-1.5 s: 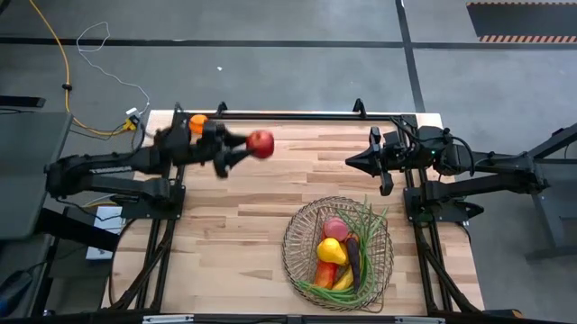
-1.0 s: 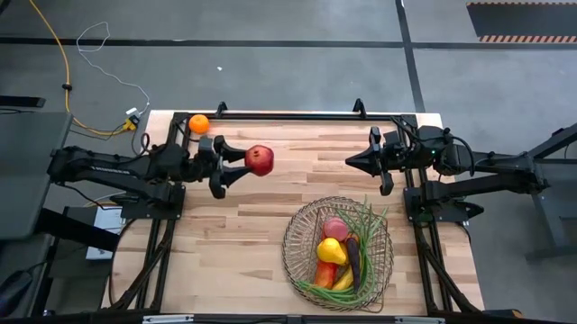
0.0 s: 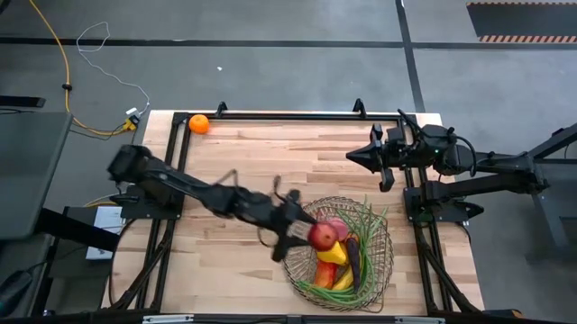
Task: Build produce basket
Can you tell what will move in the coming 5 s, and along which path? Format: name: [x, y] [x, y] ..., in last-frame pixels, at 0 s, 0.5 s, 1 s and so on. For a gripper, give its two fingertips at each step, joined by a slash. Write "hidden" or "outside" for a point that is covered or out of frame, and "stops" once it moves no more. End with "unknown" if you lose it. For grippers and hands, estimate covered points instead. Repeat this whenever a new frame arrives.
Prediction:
red apple: [323, 236] [326, 232] [330, 229] stops
robot's left gripper: [317, 223]/[314, 242] [336, 224]/[335, 242] [330, 218]/[330, 237] [329, 212]/[328, 235] [304, 175]/[305, 199] [252, 153]/[253, 174] [231, 146]/[229, 168] [233, 142]/[234, 162] [238, 144]/[243, 163] [199, 124]/[219, 126] [187, 130]/[205, 124]
robot's right gripper: [346, 156]/[346, 156] [346, 157]/[346, 157] [346, 157]/[346, 157] [346, 156]/[346, 156] [346, 157]/[346, 157] [346, 160]/[346, 160] [346, 161]/[346, 161] [344, 161]/[344, 161] [339, 168]/[339, 168] stops

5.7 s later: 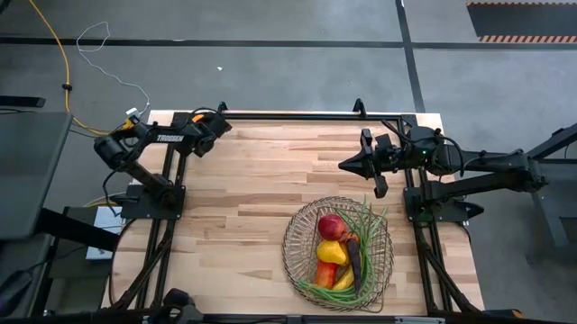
orange: [199, 124] [205, 125] hidden hidden [206, 134] [206, 133] [212, 135] [221, 139] [236, 141] [254, 147] [246, 164]
robot's left gripper: [187, 135]/[200, 123] [199, 141]/[214, 132] [222, 150]/[239, 145] [208, 116]/[227, 119] [197, 127]/[214, 135] [199, 130]/[216, 138] [203, 136]/[216, 145] [212, 142]/[221, 150] [230, 143]/[239, 151] [261, 147]/[266, 157] [259, 163]/[260, 176]

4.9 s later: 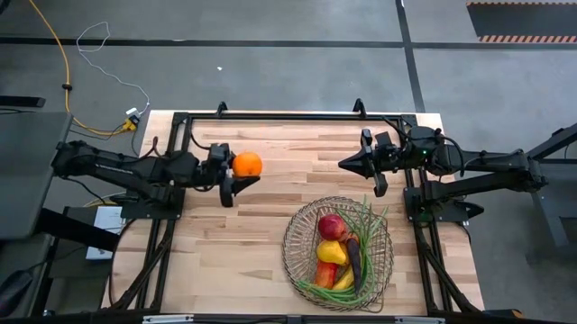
orange: [247, 165] [244, 162] [281, 207] [328, 251] [354, 272] [355, 274] [353, 281] stops
robot's left gripper: [258, 164]/[260, 176] [257, 161]/[258, 174] [281, 189]/[281, 204] [338, 257]/[335, 276] [363, 272]/[361, 291] [360, 266]/[358, 286] [358, 264]/[354, 289] [357, 255]/[351, 283] [337, 222]/[333, 249] [334, 192]/[334, 220] [302, 175]/[306, 201]
robot's right gripper: [338, 165]/[338, 165] [338, 165]/[338, 165] [338, 153]/[338, 153] [339, 147]/[339, 147] stops

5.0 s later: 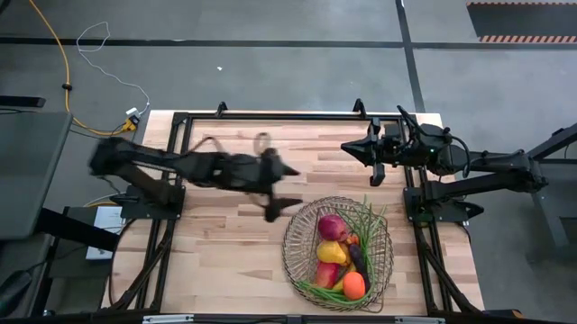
robot's left gripper: [302, 175]/[306, 201] [251, 156]/[252, 180] [229, 150]/[229, 171] [227, 155]/[227, 156] [222, 168]/[222, 168] [226, 176]/[226, 176] stops
robot's right gripper: [340, 147]/[340, 147] [341, 154]/[341, 154] [339, 160]/[339, 160] [339, 164]/[339, 164] [339, 164]/[339, 164] [339, 165]/[339, 165] [340, 171]/[340, 171] [360, 178]/[360, 178] [366, 186]/[366, 186] [362, 186]/[362, 186] [360, 185]/[360, 185]

